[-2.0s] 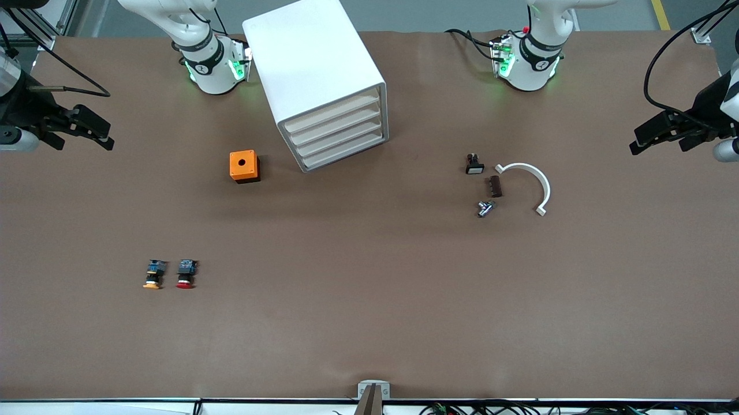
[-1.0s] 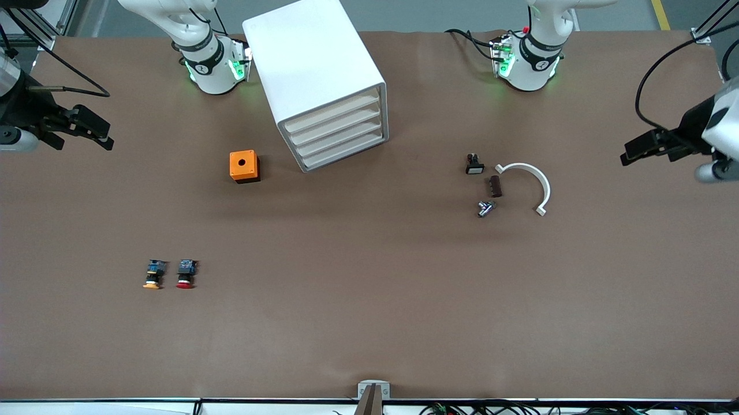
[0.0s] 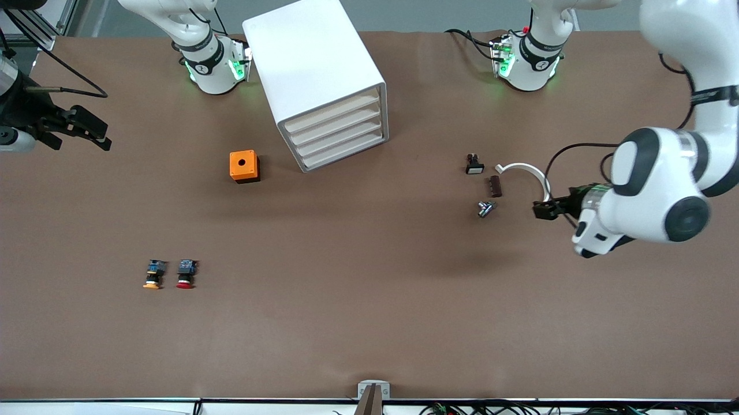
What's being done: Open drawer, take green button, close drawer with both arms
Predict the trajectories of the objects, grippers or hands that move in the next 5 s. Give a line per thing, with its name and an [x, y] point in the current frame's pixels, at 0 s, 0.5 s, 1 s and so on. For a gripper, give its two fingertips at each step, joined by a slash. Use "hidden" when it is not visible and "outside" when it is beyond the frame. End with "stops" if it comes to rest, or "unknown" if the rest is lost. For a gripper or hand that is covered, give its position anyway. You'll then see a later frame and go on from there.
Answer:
white drawer: [324, 110] [324, 110] [324, 110] [324, 110] [324, 110] [324, 110] [324, 110] [324, 110] [326, 112] [328, 116] [331, 123]
robot's left gripper: [534, 205]/[567, 191] [480, 207]/[506, 185] [453, 210]/[471, 181] [419, 200]/[428, 168] [391, 190]/[391, 162] [370, 170]/[368, 151] [364, 149]/[362, 137] [362, 137]/[361, 127] [359, 126]/[359, 121] [360, 126]/[359, 124] [365, 138]/[365, 136]
robot's right gripper: [62, 146]/[108, 146] [62, 146]/[108, 146] [62, 145]/[108, 146] [62, 145]/[108, 146] [63, 145]/[108, 145] [63, 143]/[109, 144] [66, 144]/[111, 145] [88, 170]/[129, 172] [93, 180]/[132, 184] [129, 178]/[165, 188] [190, 185]/[221, 202]

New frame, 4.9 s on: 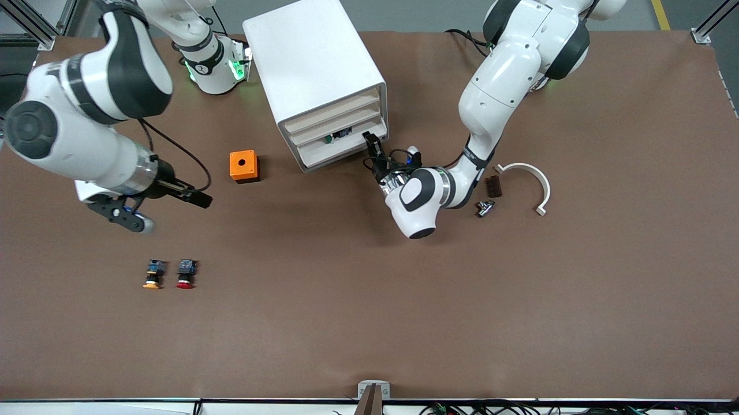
white drawer: [329, 119] [338, 135] [346, 152] stops
green push button: [337, 134] [345, 150] [353, 166] [353, 166] [353, 166] [353, 166] [353, 166] [359, 164] [342, 184] [292, 216] [231, 250]
robot's left gripper: [364, 134]/[364, 131] [372, 153]/[372, 150] [383, 172]/[383, 168] [387, 190]/[389, 173] [400, 220]/[411, 192] [413, 236]/[432, 209] [428, 251]/[451, 229] [417, 259]/[442, 239] [416, 264]/[442, 245] [426, 263]/[453, 244] [400, 246]/[427, 228]
robot's right gripper: [173, 186]/[206, 201] [235, 180]/[263, 200] [294, 176]/[318, 198] [320, 169]/[343, 190] [335, 160]/[356, 182] [341, 155]/[362, 177] [346, 152]/[365, 173] [353, 158]/[362, 167] [345, 169]/[354, 179] [282, 210]/[295, 217] [215, 246]/[229, 248]

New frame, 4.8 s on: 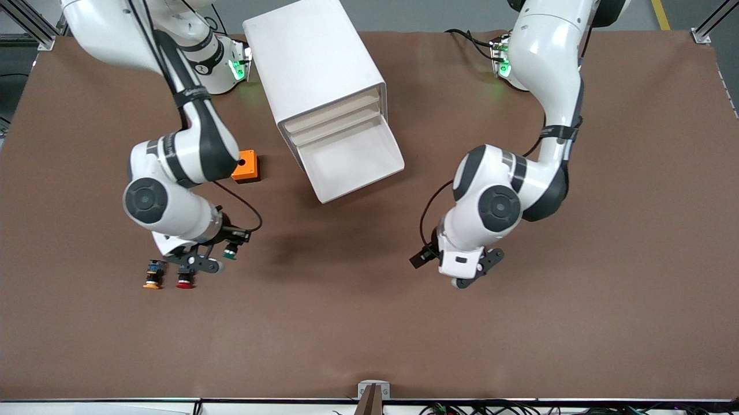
white drawer: [346, 152] [346, 152] [346, 152] [346, 152] [341, 141] [333, 125] [329, 117] [326, 113] stops
green push button: [232, 246] [228, 256] [225, 266] stops
robot's left gripper: [416, 259]/[443, 239] [382, 229]/[409, 212] [367, 213]/[393, 197] [357, 201]/[383, 186] [346, 189]/[372, 174] [333, 172]/[359, 158] [326, 163]/[351, 148] [323, 159]/[347, 144] [329, 178]/[353, 160] [365, 176]/[395, 155] [477, 152]/[516, 136]
robot's right gripper: [230, 235]/[244, 238] [211, 257]/[225, 258] [215, 263]/[228, 263] [216, 263]/[230, 263] [201, 269]/[230, 268] [161, 254]/[195, 253] [104, 208]/[144, 208] [82, 176]/[126, 176] [80, 176]/[124, 177] [55, 162]/[102, 163] [54, 156]/[99, 156]

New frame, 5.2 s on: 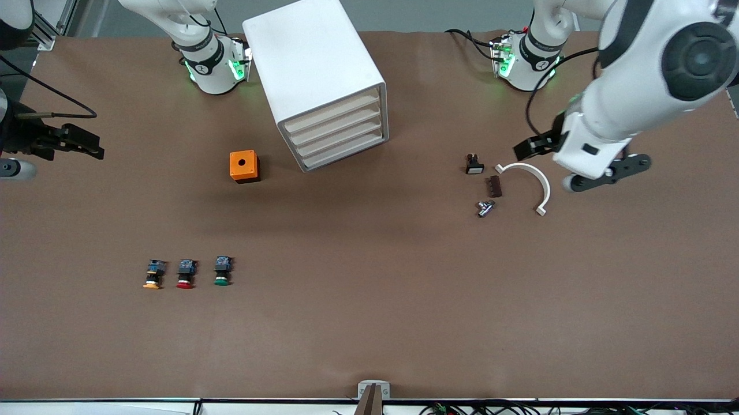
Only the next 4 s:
robot's left gripper: [522, 155]/[564, 142] [590, 154]/[634, 144] [622, 154]/[664, 146] [614, 168]/[654, 161] [619, 181]/[661, 177] [623, 188]/[666, 185] [626, 180]/[670, 178] [627, 176]/[671, 174] [630, 165]/[675, 162]
robot's right gripper: [55, 156]/[101, 155] [66, 153]/[113, 149] [62, 151]/[110, 148] [67, 146]/[113, 145] [65, 149]/[112, 146] [65, 149]/[113, 146] [60, 150]/[107, 147] stops

